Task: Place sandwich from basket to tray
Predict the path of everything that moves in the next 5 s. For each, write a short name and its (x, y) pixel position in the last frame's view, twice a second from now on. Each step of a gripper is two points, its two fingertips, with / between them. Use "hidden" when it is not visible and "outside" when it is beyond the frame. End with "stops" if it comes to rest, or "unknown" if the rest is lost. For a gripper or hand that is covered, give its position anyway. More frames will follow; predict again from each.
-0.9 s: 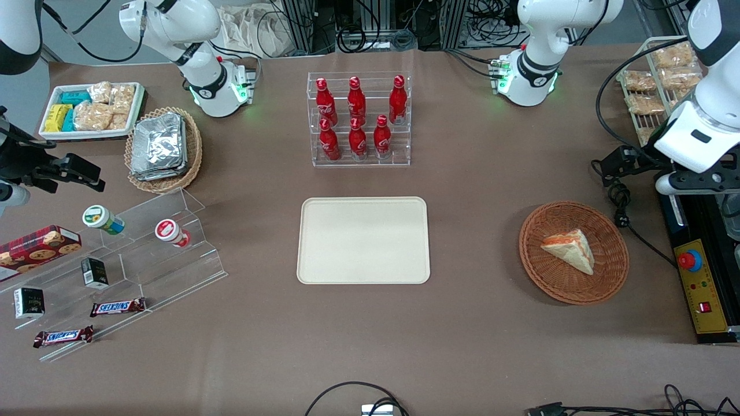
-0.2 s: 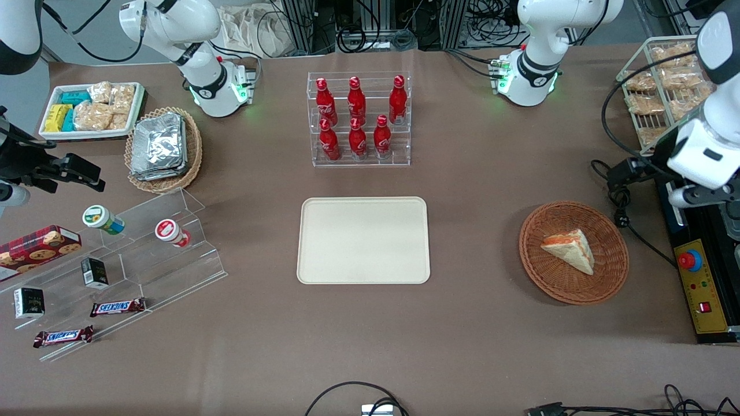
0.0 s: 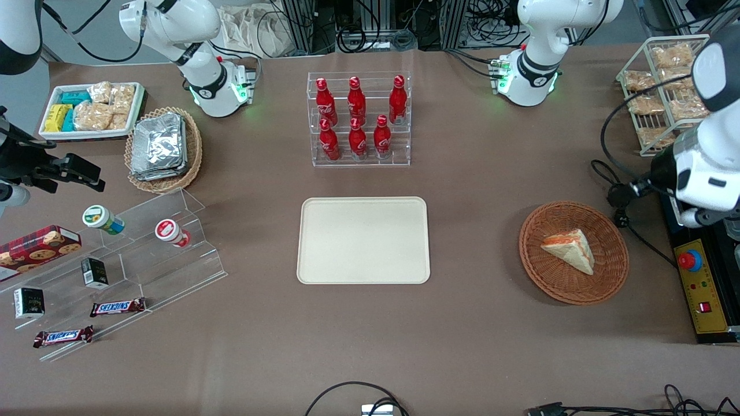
triangular sandwich: (570, 250) (570, 250) (570, 250) (570, 251) (570, 251) (571, 246) (532, 235) (467, 230) (415, 244) (406, 247) (406, 247)
gripper: (611, 201)/(648, 183) (599, 247)/(618, 218) (583, 255)/(597, 227) (573, 256)/(586, 229) (565, 255)/(571, 239) (569, 247)/(573, 237) (528, 219)/(535, 215) (446, 203)/(453, 202) (406, 229)/(413, 229) (401, 236)/(415, 235) (403, 234)/(437, 229)

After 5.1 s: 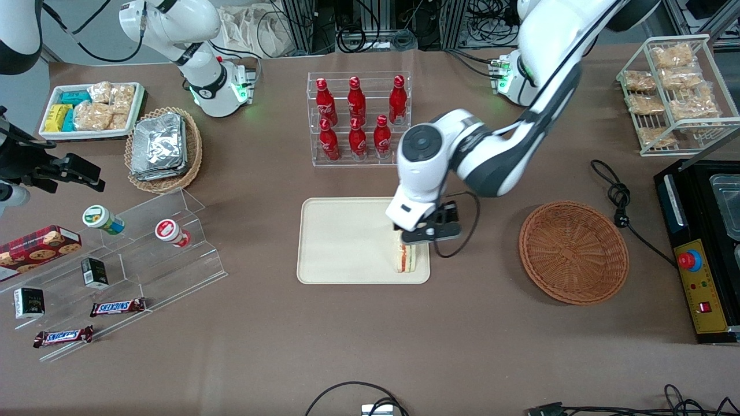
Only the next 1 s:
gripper: (410, 232)/(445, 227) (486, 225)/(526, 220) (565, 203)/(607, 200)

